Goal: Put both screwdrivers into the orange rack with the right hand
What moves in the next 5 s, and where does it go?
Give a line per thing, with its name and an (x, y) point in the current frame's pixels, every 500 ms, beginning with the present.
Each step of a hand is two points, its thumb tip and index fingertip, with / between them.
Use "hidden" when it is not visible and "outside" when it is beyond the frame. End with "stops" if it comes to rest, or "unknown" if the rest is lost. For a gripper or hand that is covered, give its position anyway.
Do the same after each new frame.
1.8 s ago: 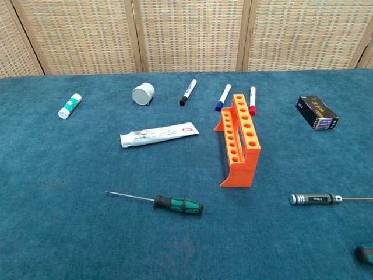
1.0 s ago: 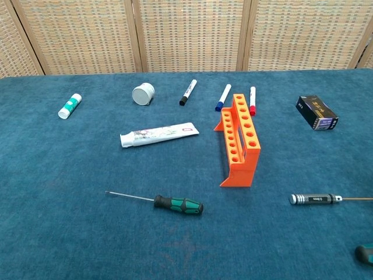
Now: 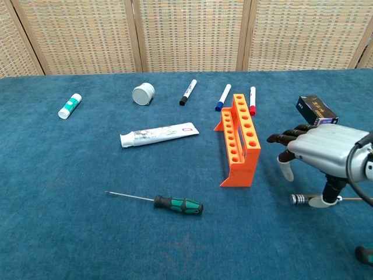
grey metal-handled screwdriver: (330, 199) (330, 199) (330, 199) (330, 199) (329, 197) (326, 188) (320, 162) (316, 119) (310, 83) (292, 72) (284, 67)
five-fingered robot hand: (311, 203)/(291, 180) (308, 206)/(292, 186) (309, 207)/(295, 192) (310, 208)/(300, 196) (308, 205)/(299, 194) (305, 193)/(296, 184) (310, 158)/(300, 148) (322, 99)/(313, 89) (328, 56)/(319, 47) (309, 42)/(300, 33) (300, 36)/(291, 27)

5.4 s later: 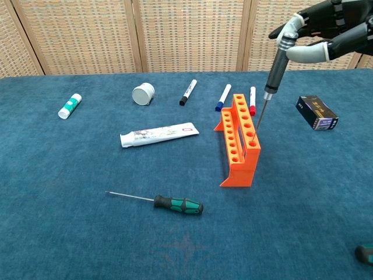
grey metal-handled screwdriver: (274, 82) (273, 90) (268, 111) (262, 123) (260, 130) (259, 134) (257, 137) (255, 137) (255, 139) stops
five-fingered robot hand: (288, 54)/(280, 44) (287, 62)/(278, 54) (282, 83)/(274, 75) (274, 97)/(266, 88) (271, 104)/(264, 96) (268, 108)/(261, 100) (265, 112)/(258, 104) (265, 114)/(258, 105) (263, 118)/(257, 108) (262, 126)/(253, 109) (266, 148)/(246, 96)

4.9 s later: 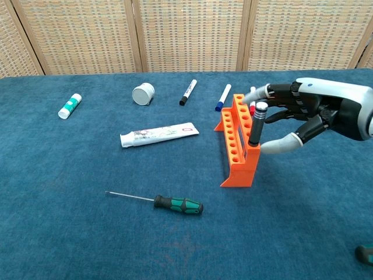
large teal and black screwdriver: (367, 255) (367, 255) (367, 255) (367, 255) (367, 255) (367, 254) (366, 252) (365, 246) (360, 214) (349, 140) (335, 84)
five-fingered robot hand: (262, 149)/(244, 101) (282, 144)/(258, 76) (347, 206)/(305, 140) (372, 255)/(328, 203) (372, 266)/(347, 223) (372, 270)/(367, 236) (372, 266)/(371, 240) (372, 257)/(367, 235) (371, 220)/(356, 199) (360, 136)/(349, 112) (350, 71)/(347, 47)

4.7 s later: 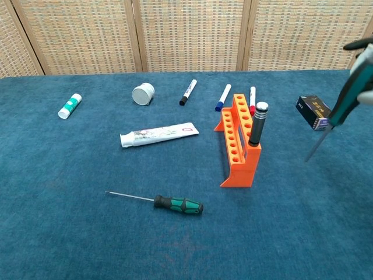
large teal and black screwdriver: (343, 107) (330, 68) (305, 38) (275, 35) (267, 49) (263, 53) (260, 57) (253, 54) (250, 54) (251, 55) (257, 55)
five-fingered robot hand: (359, 98)/(351, 75) (343, 54)/(344, 28) (317, 16)/(323, 0) (285, 10)/(290, 0) (272, 29)/(278, 3) (267, 34)/(273, 7) (263, 39)/(269, 11) (258, 32)/(264, 5) (255, 34)/(261, 7) (255, 34)/(261, 6) (261, 34)/(267, 7)

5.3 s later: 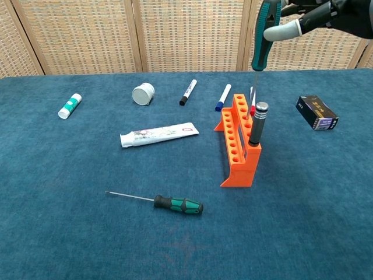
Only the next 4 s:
large teal and black screwdriver: (261, 56) (259, 66) (254, 86) (251, 98) (249, 107) (250, 109) (252, 109) (256, 110) (256, 110)
five-fingered robot hand: (265, 34)/(272, 8) (263, 50)/(270, 22) (259, 71)/(263, 44) (254, 84)/(256, 57) (252, 93)/(253, 66) (251, 95)/(252, 68) (251, 98)/(250, 72) (252, 103)/(246, 82) (268, 83)/(258, 49)

